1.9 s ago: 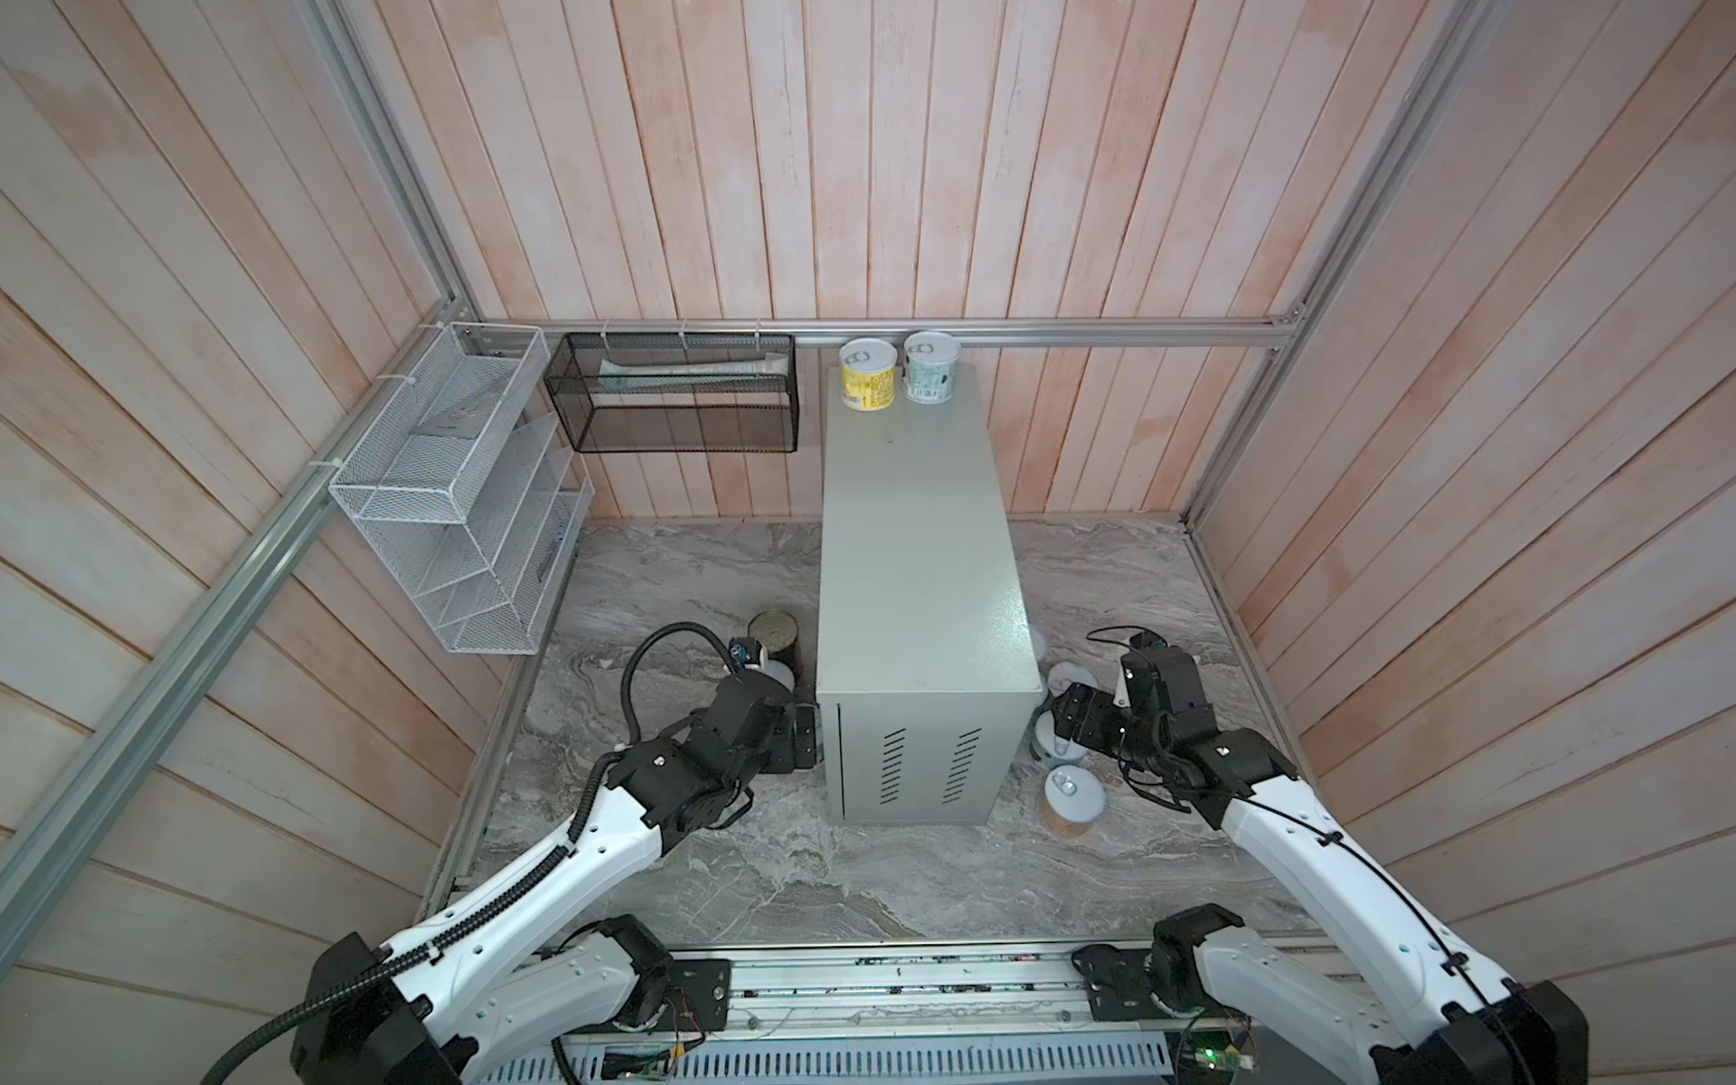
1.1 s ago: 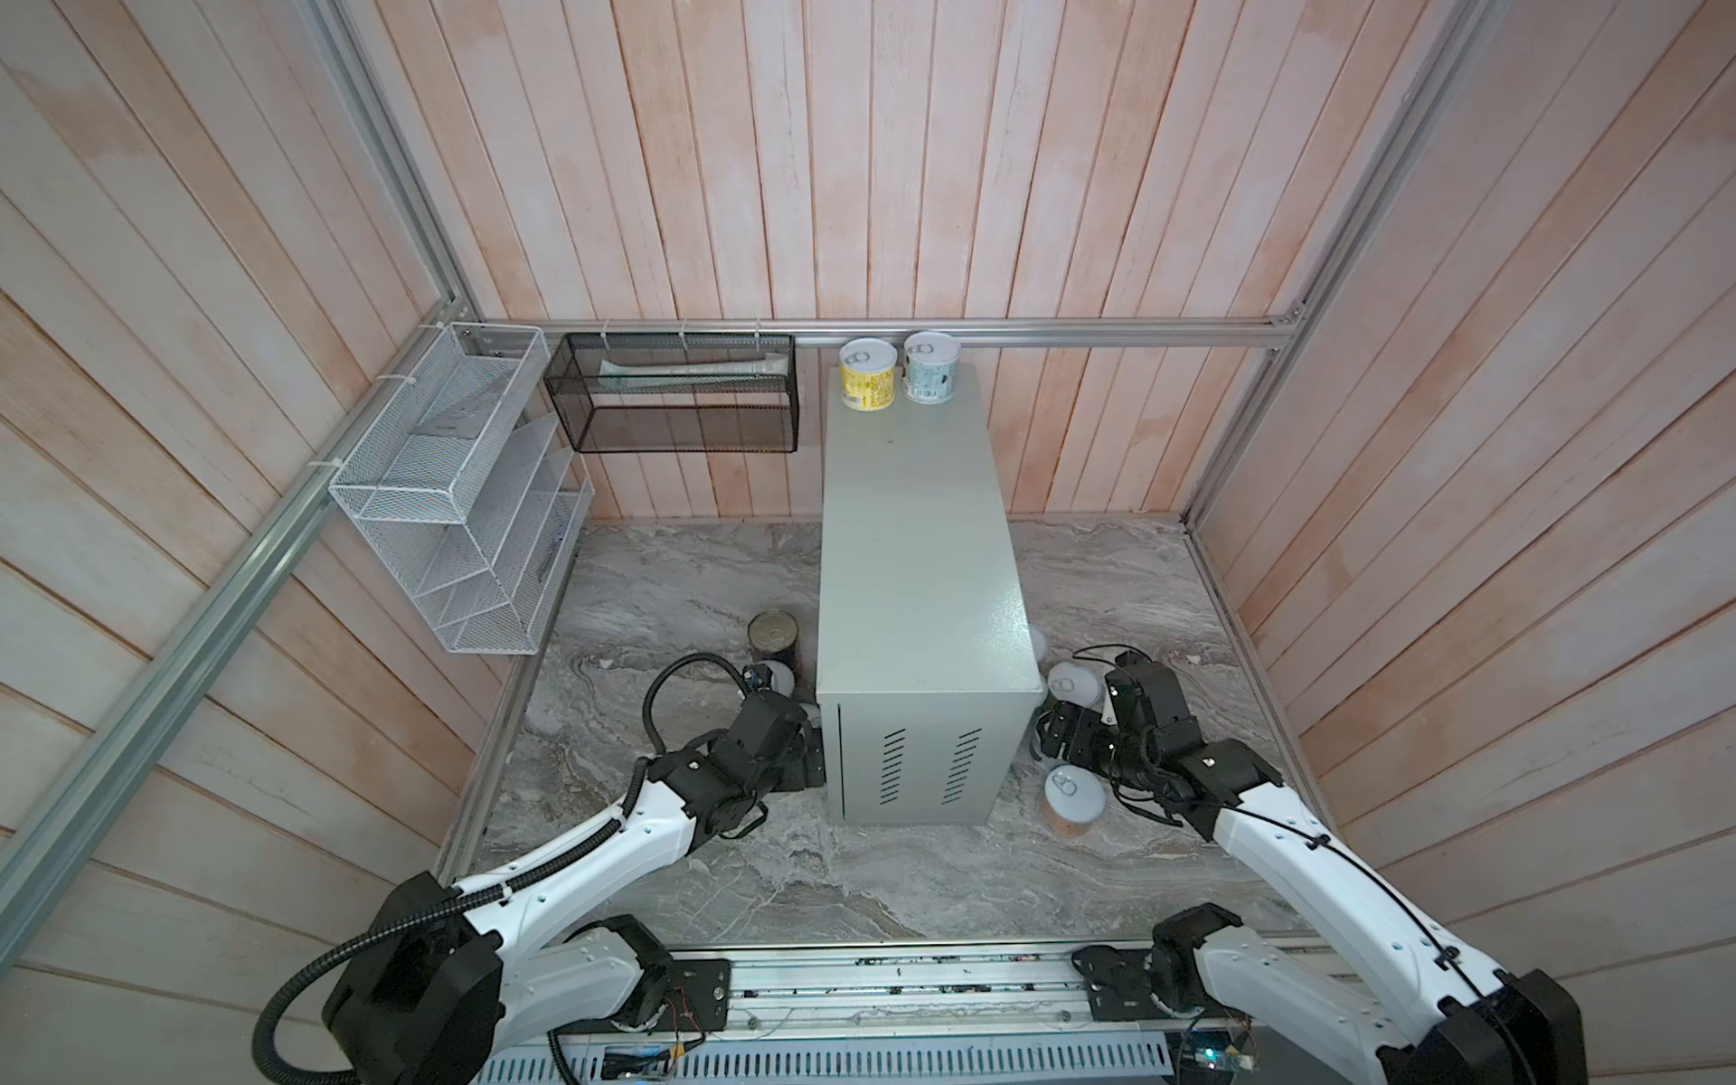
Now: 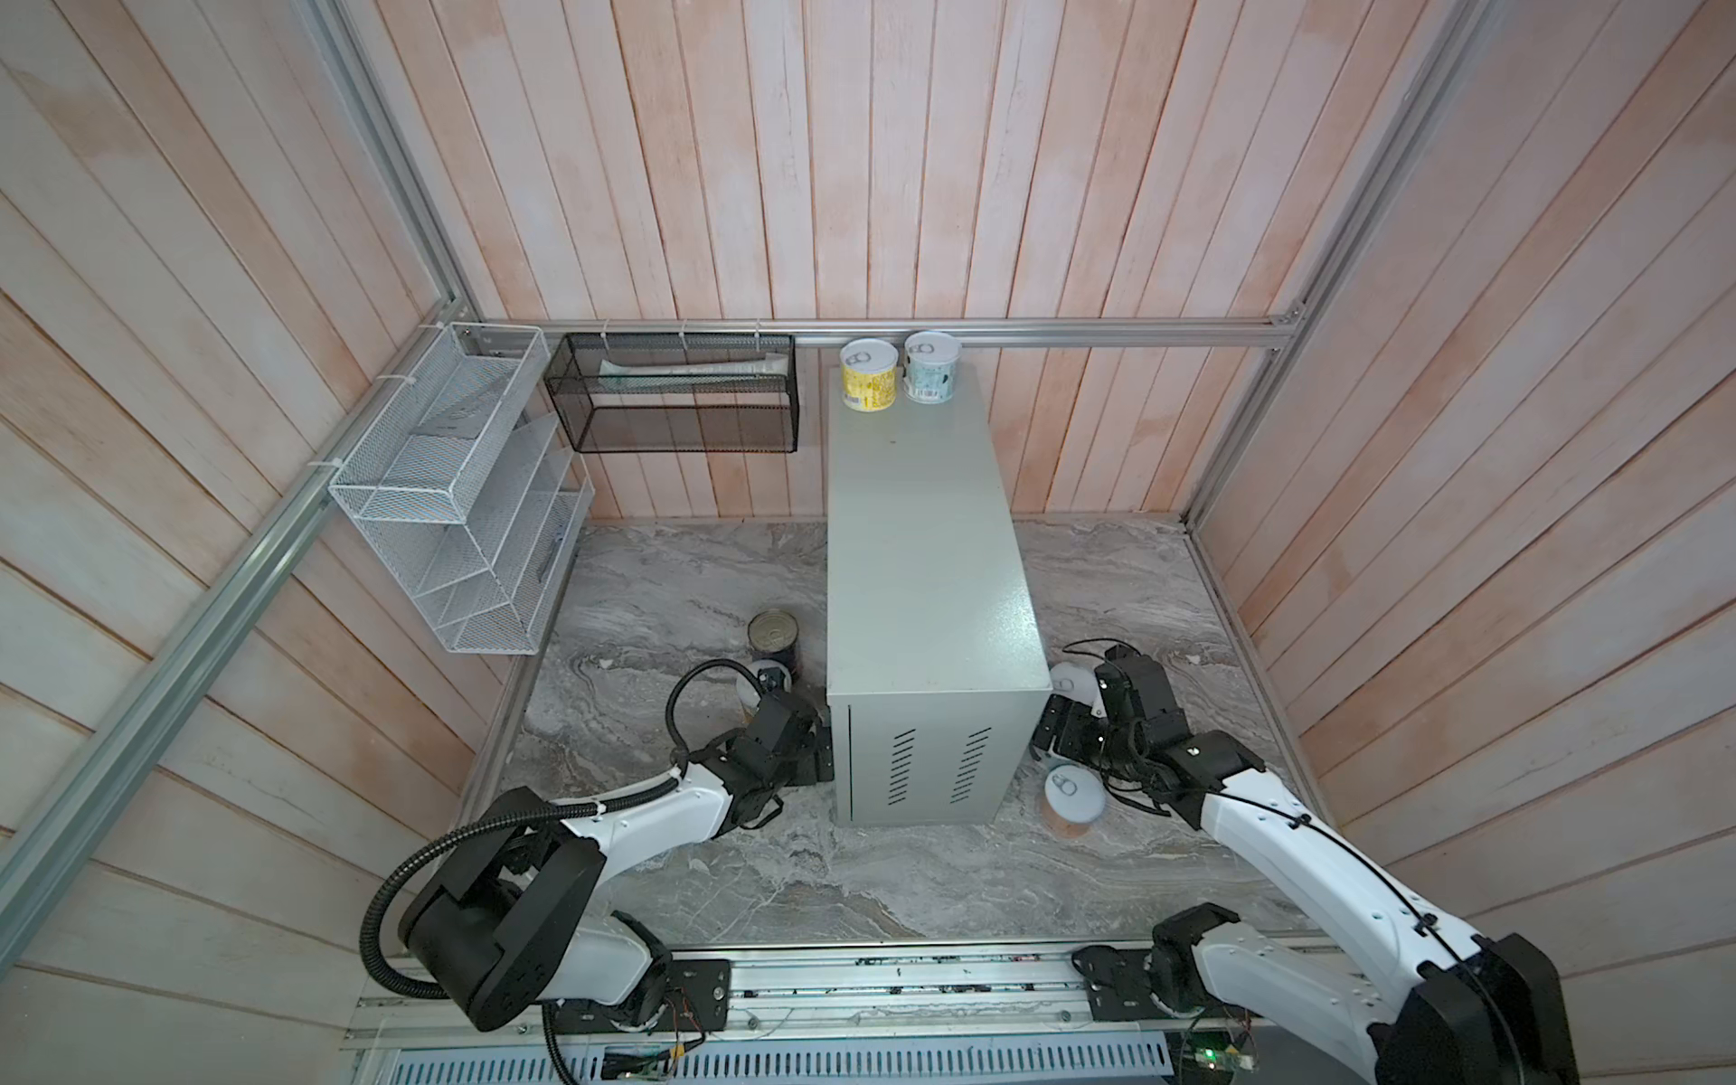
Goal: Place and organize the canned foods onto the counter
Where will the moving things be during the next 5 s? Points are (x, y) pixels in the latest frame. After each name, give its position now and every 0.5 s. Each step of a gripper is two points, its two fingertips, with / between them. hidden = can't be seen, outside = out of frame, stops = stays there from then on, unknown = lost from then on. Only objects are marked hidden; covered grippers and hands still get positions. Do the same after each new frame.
orange can with white lid: (1071, 800) (1071, 802) (1066, 811) (1059, 818) (1060, 819) (1084, 770) (1064, 665) (1037, 554) (1010, 475) (982, 488) (966, 494)
robot's right gripper: (1033, 718)/(1088, 739) (1032, 717)/(1084, 737) (1034, 769)/(1088, 790) (1025, 799)/(1079, 818) (1026, 807)/(1073, 824) (1048, 769)/(1099, 785) (1100, 621)/(1154, 633) (1063, 494)/(1115, 498) (971, 473)/(1022, 468) (938, 490)/(988, 481) (929, 486)/(980, 477)

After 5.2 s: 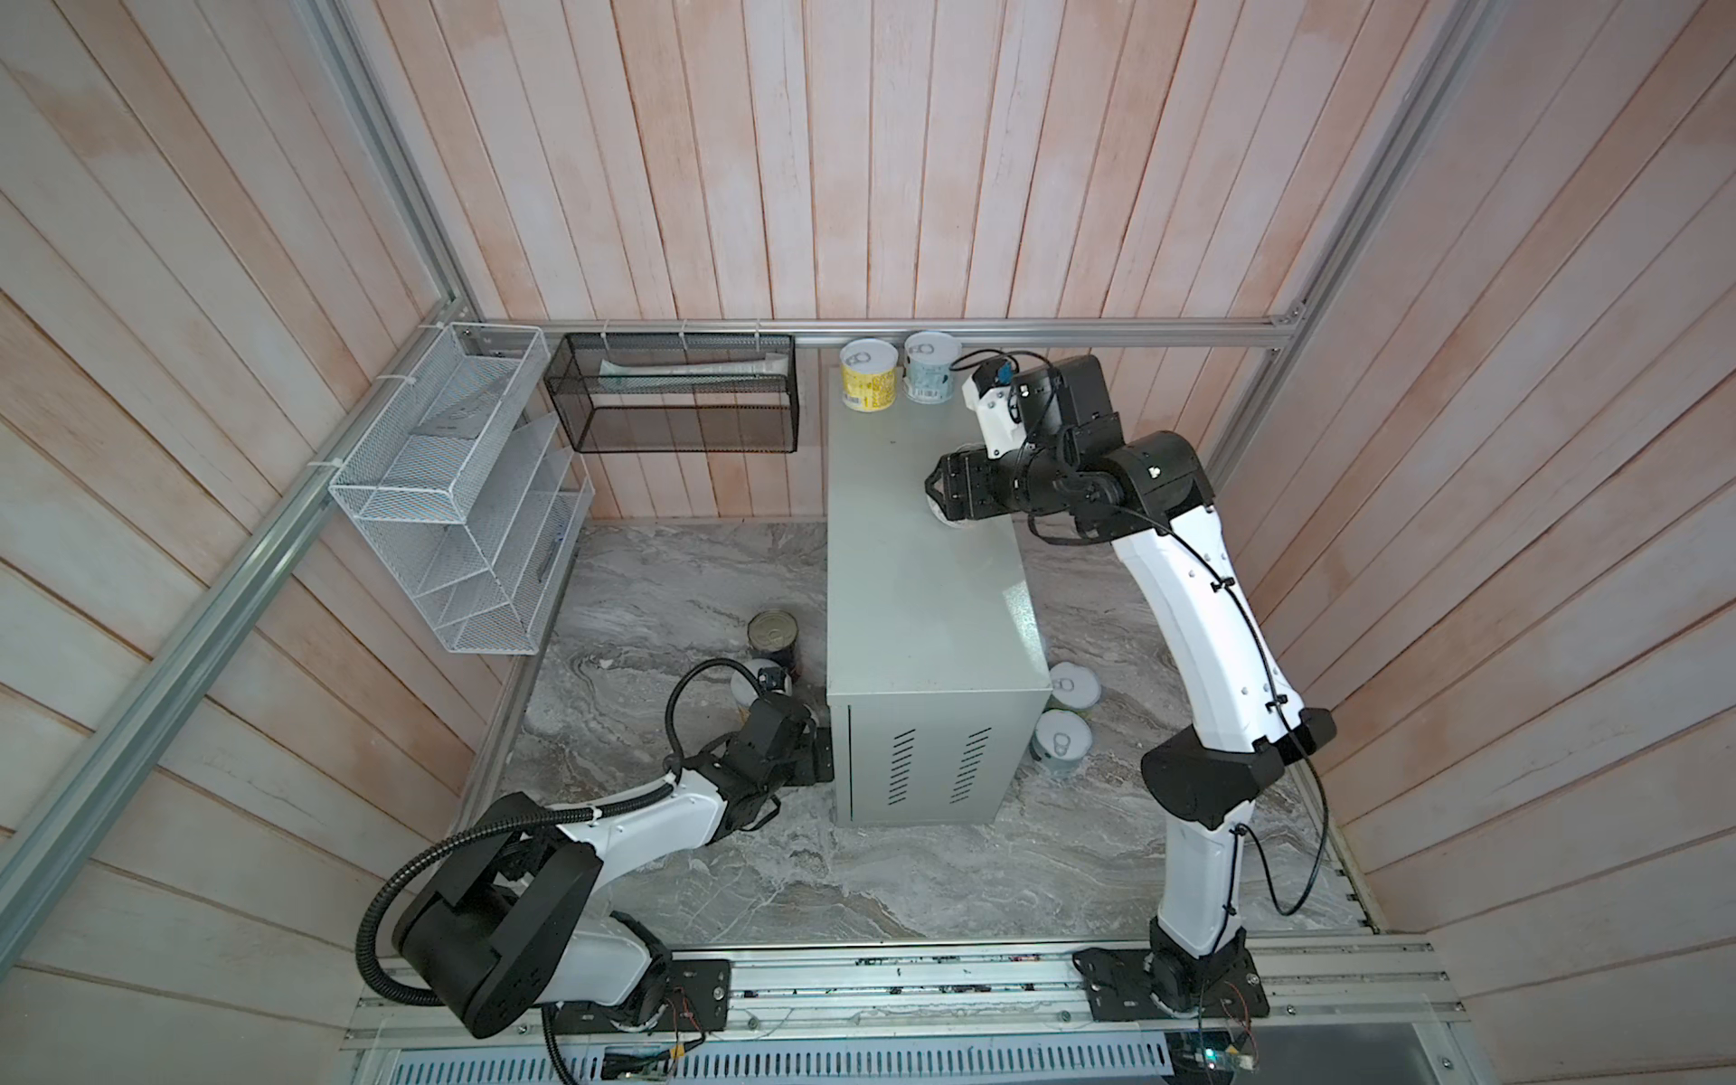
orange can with white lid: (963, 494) (963, 494) (963, 494) (966, 491) (958, 469) (952, 439) (947, 418) stops
robot's right gripper: (925, 486)/(978, 477) (916, 471)/(975, 461) (964, 467)/(999, 460) (950, 518)/(991, 510) (946, 496)/(985, 492) (936, 465)/(975, 462) (930, 435)/(967, 434) (926, 426)/(963, 426) (929, 429)/(966, 429) (929, 486)/(979, 481) (1064, 522)/(1113, 530)

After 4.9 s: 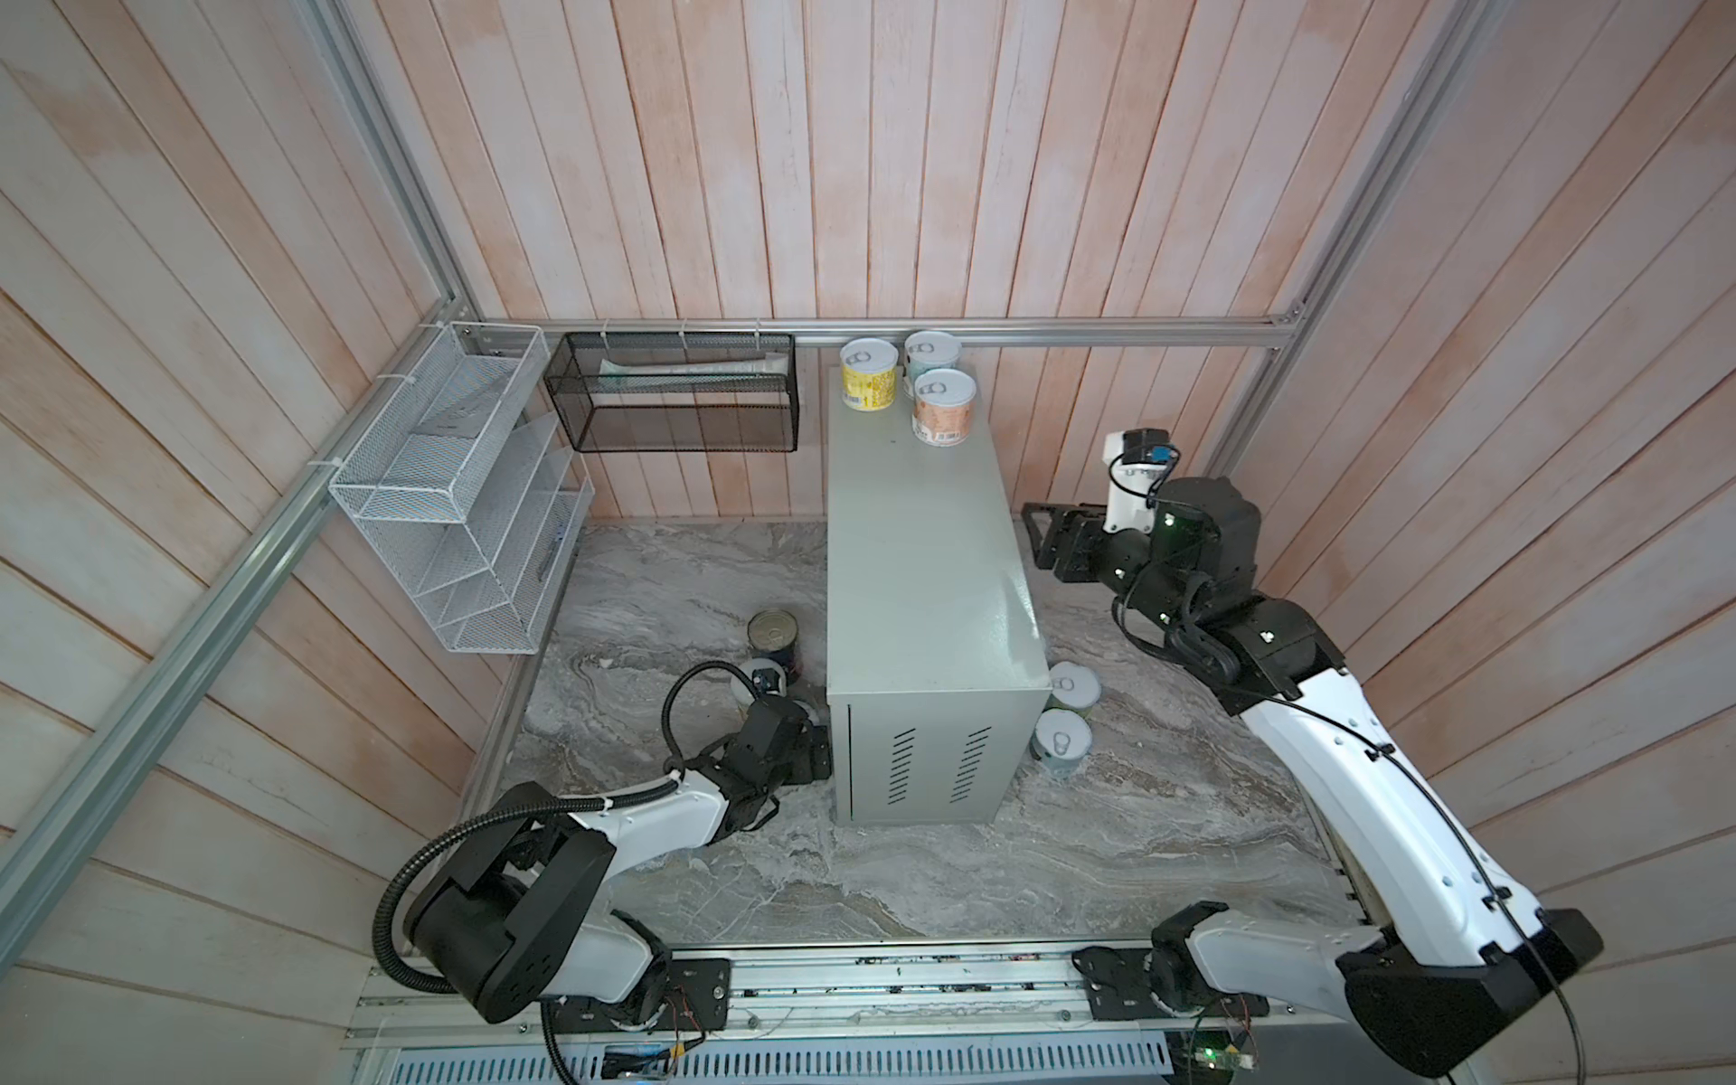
pink can with white lid: (800, 730) hidden hidden hidden hidden (751, 572) (796, 515) (846, 505) (874, 509) stops
robot's left gripper: (762, 743)/(823, 739) (765, 742)/(823, 738) (762, 742)/(812, 735) (751, 752)/(799, 745) (721, 693)/(774, 684) (719, 590)/(778, 593) (754, 518)/(814, 529) (822, 506)/(879, 526) (846, 509)/(901, 531) (848, 501)/(912, 527) (842, 520)/(914, 552)
robot's right gripper: (1023, 508)/(1074, 510) (1091, 609)/(1130, 626) (1080, 604)/(1115, 619) (1074, 612)/(1106, 626) (1074, 610)/(1106, 624) (1078, 592)/(1109, 605) (1077, 587)/(1107, 599) (1087, 566)/(1118, 577) (1086, 554)/(1121, 566) stops

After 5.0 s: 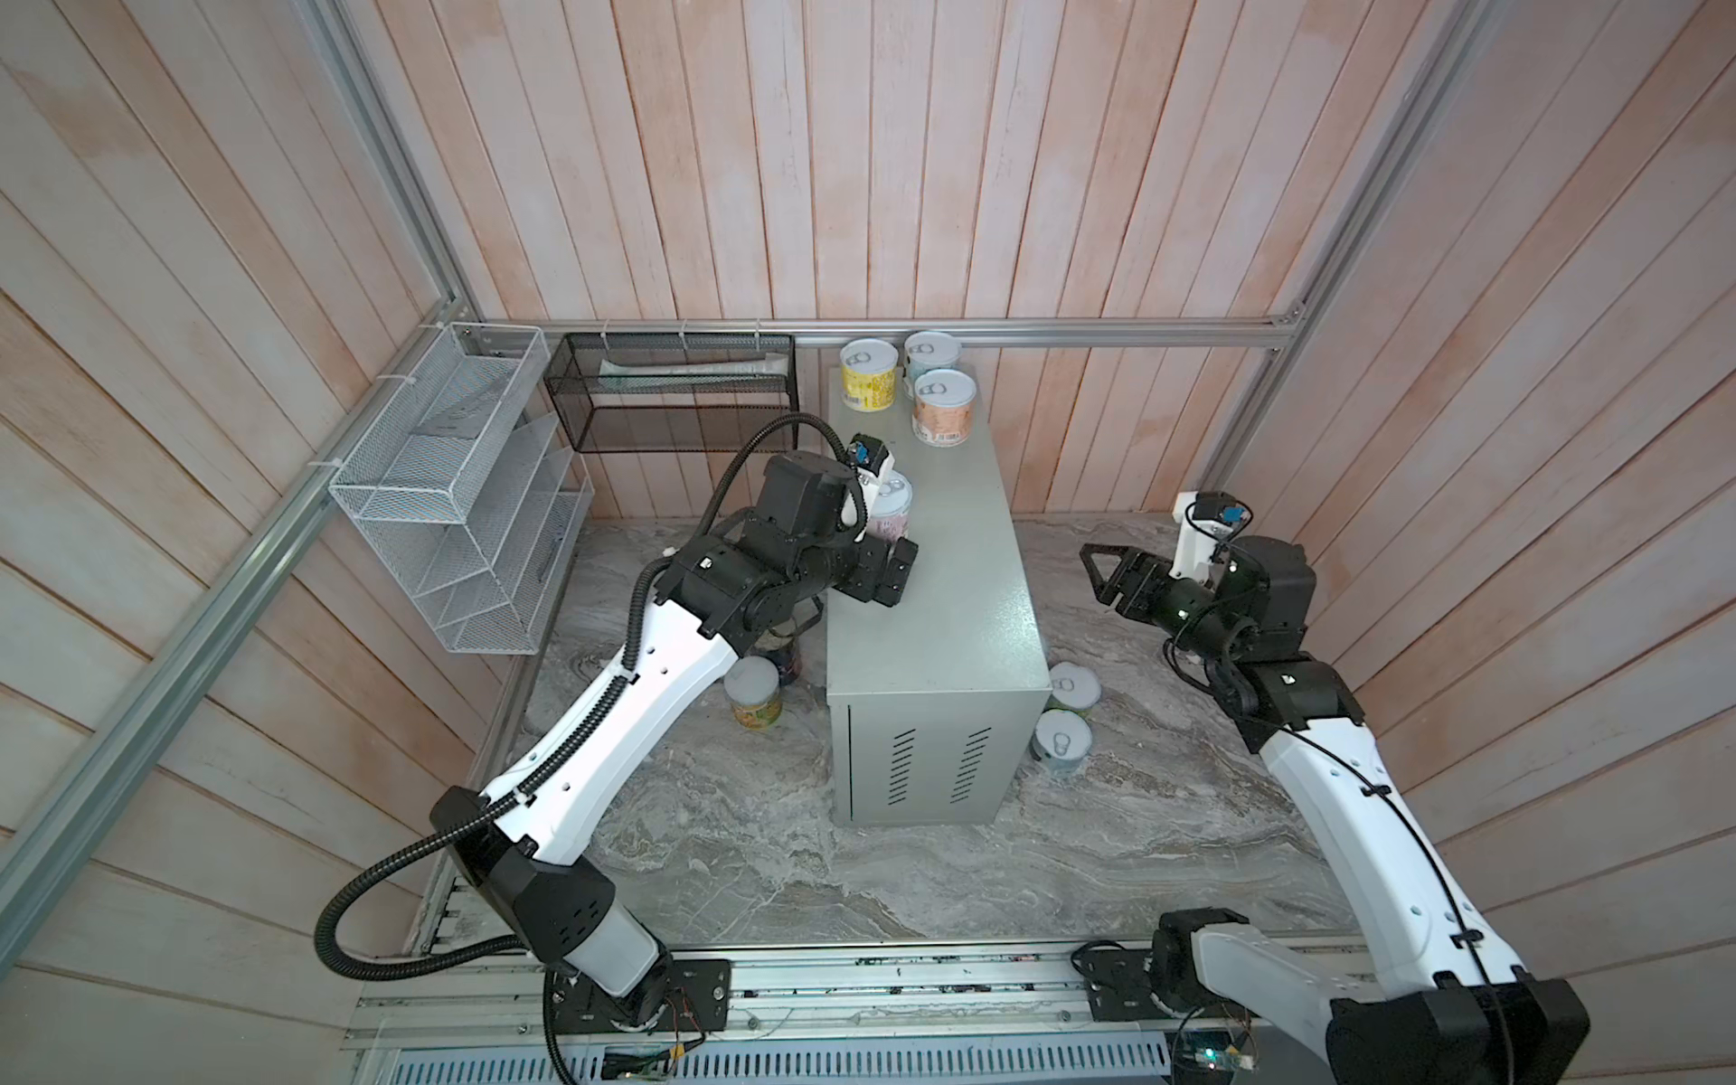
pink can with white lid: (882, 507) (882, 507) (875, 496) (868, 470) (872, 449) (886, 432) (880, 422) stops
robot's left gripper: (841, 521)/(913, 553) (827, 534)/(901, 560) (829, 524)/(883, 542) (832, 492)/(884, 508) (843, 467)/(895, 483) (856, 447)/(907, 463) (851, 438)/(902, 450) (844, 433)/(895, 444) stops

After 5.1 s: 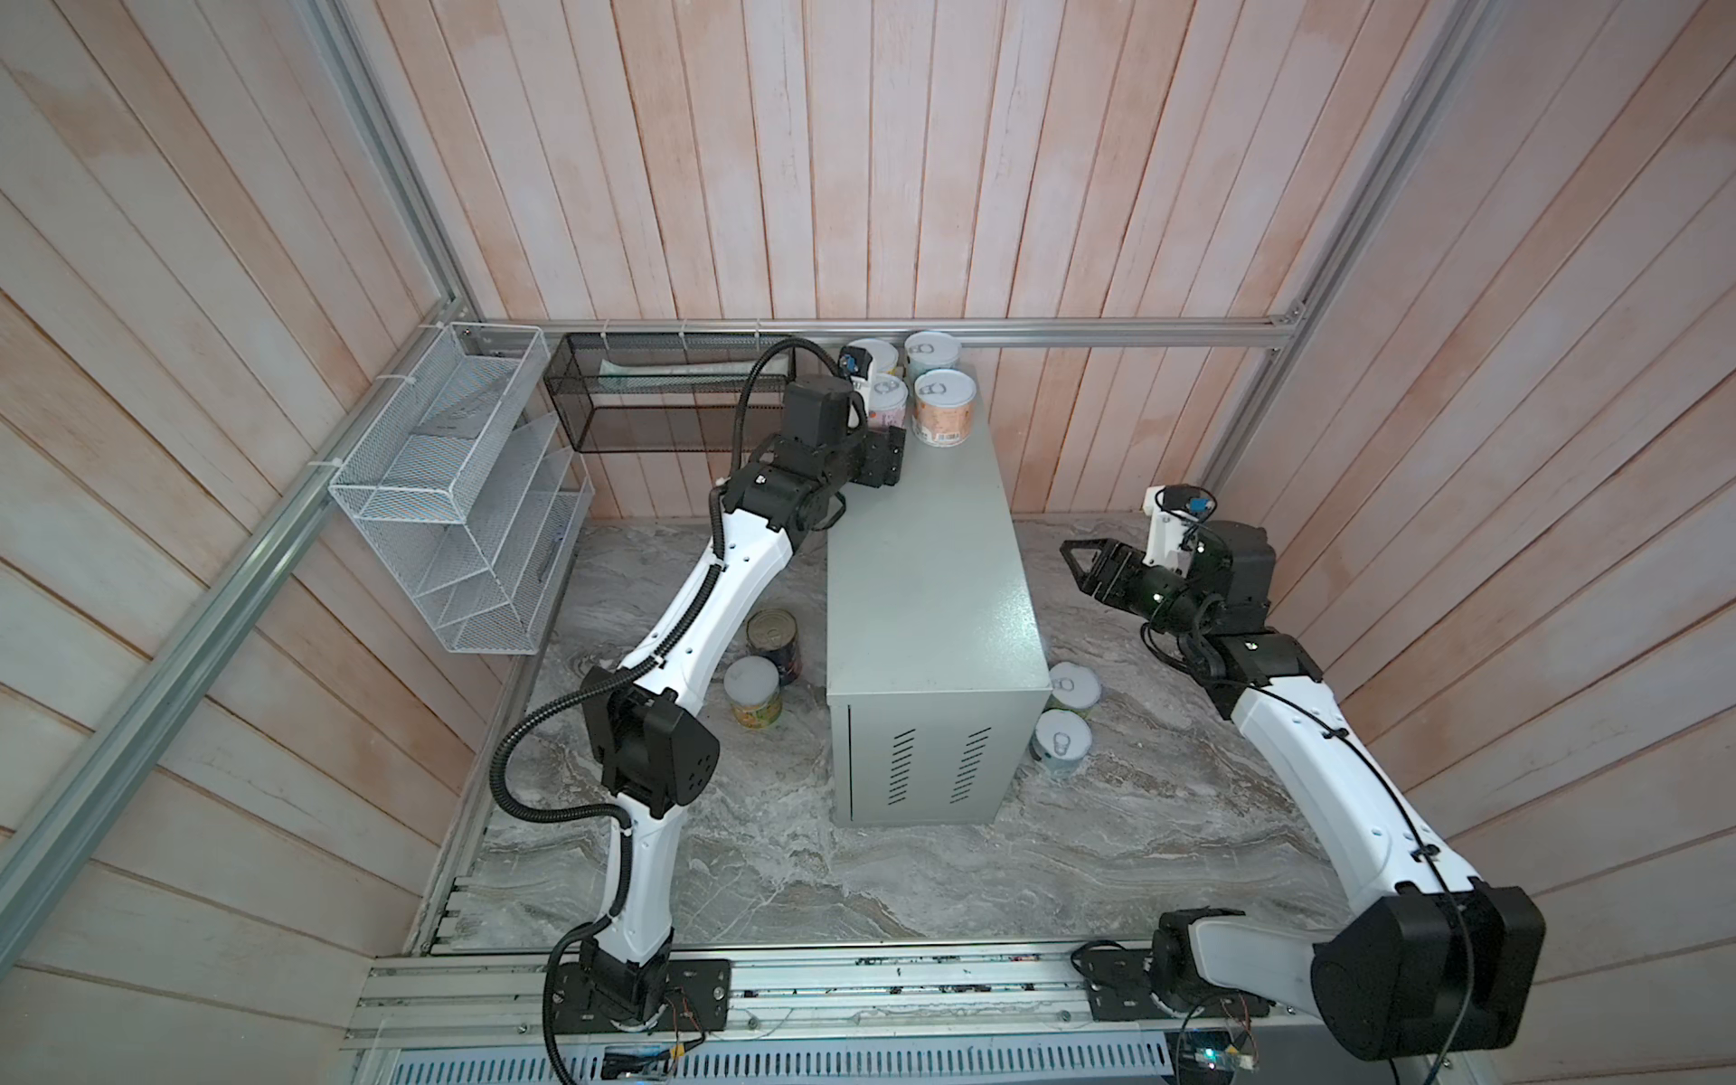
pale blue and brown can: (1058, 743) (1058, 743) (1058, 743) (1058, 743) (1058, 743) (1056, 742) (1051, 739) (1050, 735) (1050, 735) hidden (1107, 610)
robot's left gripper: (843, 423)/(901, 435) (841, 432)/(909, 454) (772, 479)/(852, 502) (714, 635)/(789, 643) (732, 701)/(800, 703) (744, 701)/(810, 700) (756, 695)/(821, 694) stops
robot's right gripper: (1064, 545)/(1093, 557) (1067, 542)/(1100, 553) (1087, 562)/(1142, 583) (1079, 663)/(1128, 683) (1042, 719)/(1100, 737) (1039, 728)/(1091, 743) (1029, 739)/(1082, 753) (1028, 736)/(1079, 749) (1031, 737)/(1077, 748) (1040, 736)/(1089, 745) (1066, 638)/(1121, 640)

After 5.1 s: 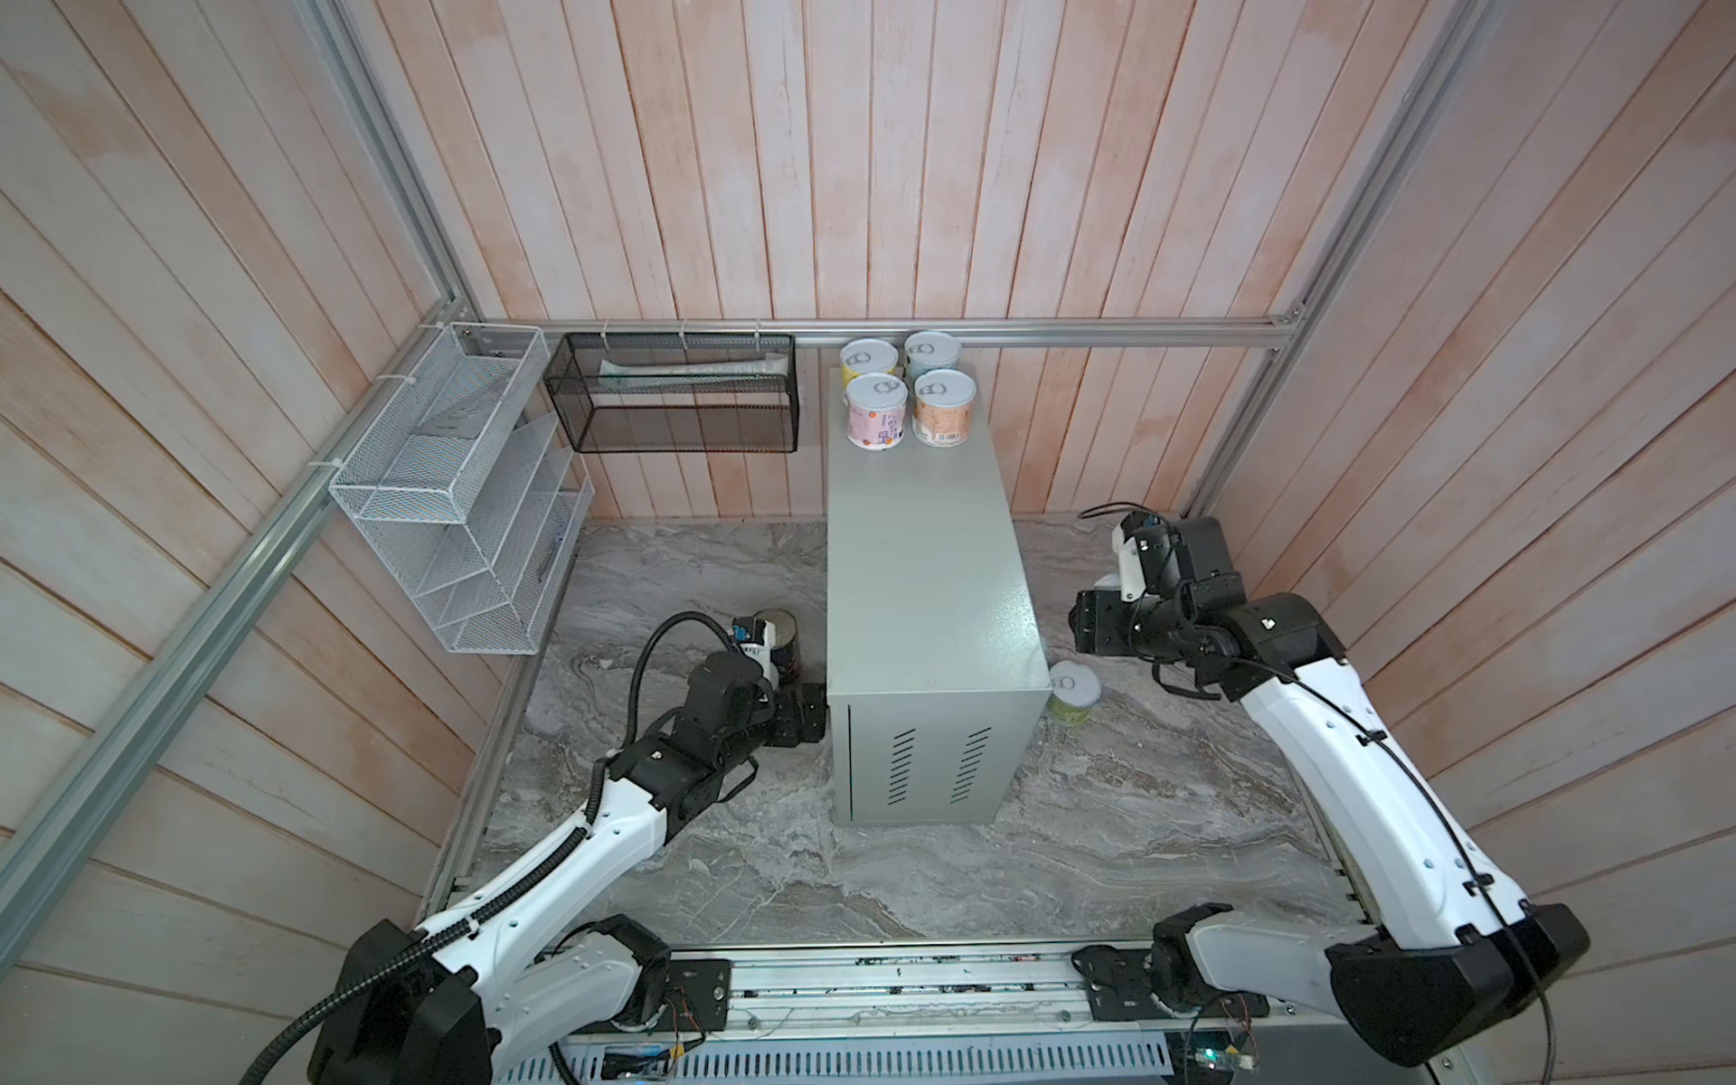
pale blue and brown can: (1107, 610) (1061, 518) (987, 513) (971, 515) (968, 515) (968, 515) (968, 515) (969, 514) (972, 507) (974, 493) (974, 477)
robot's right gripper: (1073, 618)/(1129, 619) (1025, 525)/(1086, 516) (950, 525)/(1007, 508) (937, 528)/(993, 510) (933, 526)/(991, 506) (924, 508)/(988, 487) (951, 483)/(1012, 467) (964, 539)/(1009, 529) (962, 541)/(1004, 535) (969, 511)/(1009, 507) (961, 493)/(1000, 490)

